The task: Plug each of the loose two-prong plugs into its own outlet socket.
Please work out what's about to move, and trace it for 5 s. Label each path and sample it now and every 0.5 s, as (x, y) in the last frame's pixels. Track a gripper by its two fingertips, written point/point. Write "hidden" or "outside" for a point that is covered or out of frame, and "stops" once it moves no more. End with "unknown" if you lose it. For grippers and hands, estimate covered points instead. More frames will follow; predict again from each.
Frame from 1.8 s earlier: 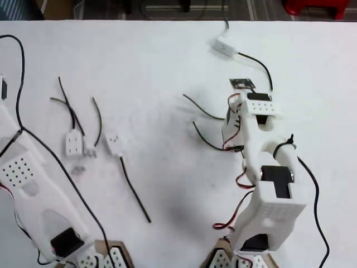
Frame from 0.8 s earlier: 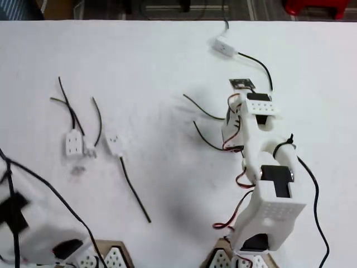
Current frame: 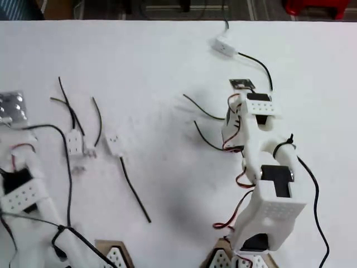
joined white plug and socket with two black cords: hidden (31, 170) (32, 174) (26, 178) (22, 178) (26, 164) (36, 146) hidden hidden hidden hidden
left gripper: (3, 142)/(20, 137) (27, 162)/(44, 159) (30, 164)/(46, 161) (22, 171)/(38, 166) (20, 175)/(35, 170) (22, 154)/(36, 146) (25, 130)/(41, 123) (13, 147)/(31, 143) (3, 157)/(17, 163) (3, 158)/(16, 167) (5, 157)/(20, 166)

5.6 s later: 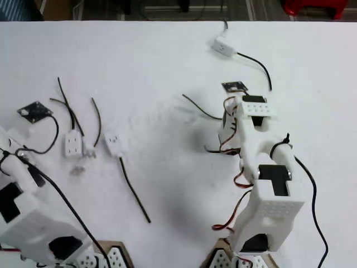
joined white plug and socket with two black cords: hidden hidden hidden hidden (139, 81) (142, 83) (147, 83) (151, 83) stops
left gripper: (8, 156)/(23, 165) (6, 154)/(20, 160) (9, 140)/(24, 147) (60, 104)/(75, 112) (115, 81)/(130, 90) (129, 79)/(148, 90) (99, 75)/(124, 85) (63, 91)/(92, 94) (66, 132)/(93, 130) (87, 146)/(112, 146) (88, 150)/(112, 148)

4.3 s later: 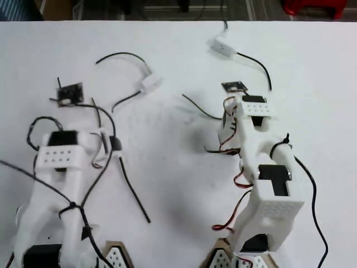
white outlet socket with long black cord: (114, 145) (114, 145) (114, 145) (114, 145) (115, 145) (119, 144) (117, 144) (115, 144) (111, 144) (105, 146) (111, 148)
left gripper: (86, 145)/(112, 145) (88, 148)/(112, 147) (89, 149)/(113, 147) (91, 146)/(113, 145) (98, 142)/(118, 140) (110, 141)/(130, 140) (106, 142)/(126, 140) (102, 143)/(123, 139) (99, 142)/(120, 138) (97, 140)/(118, 135) (104, 140)/(125, 137)

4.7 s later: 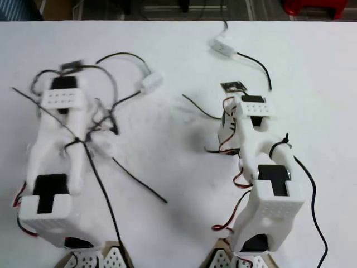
white outlet socket with long black cord: (103, 146) (116, 149) (129, 151) (142, 153) (129, 156) (118, 154) (112, 152) stops
left gripper: (96, 140)/(117, 134) (110, 141)/(130, 140) (124, 142)/(143, 145) (138, 143)/(157, 151) (116, 149)/(139, 156) (82, 147)/(105, 147) (42, 147)/(65, 142) (8, 159)/(32, 152) (19, 171)/(44, 165) (62, 164)/(86, 163) (75, 158)/(99, 157)

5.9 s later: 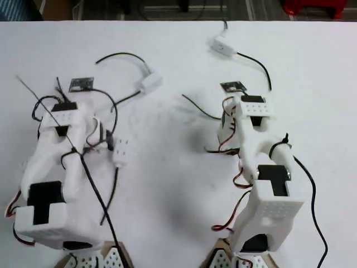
white two-prong plug with black cord: (91, 144) (95, 143) (96, 140) (99, 135) (102, 130) (103, 130) (101, 134) (99, 137) (82, 154) (40, 176) (10, 183)
left gripper: (87, 152)/(111, 150) (89, 149)/(113, 145) (91, 145)/(113, 141) (94, 139)/(116, 134) (97, 132)/(119, 127) (98, 134)/(120, 129) (96, 144)/(116, 142) (93, 148)/(109, 150) (79, 165)/(91, 167) (37, 190)/(50, 192) (7, 195)/(24, 198)

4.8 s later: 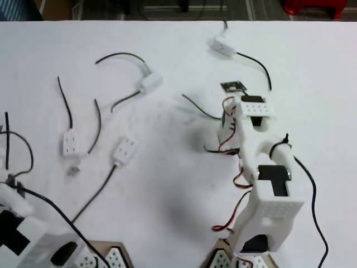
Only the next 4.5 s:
white two-prong plug with black cord: (7, 179) (14, 188) (17, 189) (18, 189) (19, 182) (21, 180) (35, 158) (53, 126) (77, 117) (87, 96)
left gripper: (4, 193)/(20, 195) (10, 198)/(31, 202) (12, 197)/(37, 202) (13, 197)/(39, 201) (14, 190)/(39, 193) (16, 186)/(30, 187) (31, 164)/(43, 163) (48, 128)/(62, 124) (72, 120)/(83, 114) (83, 100)/(89, 91)

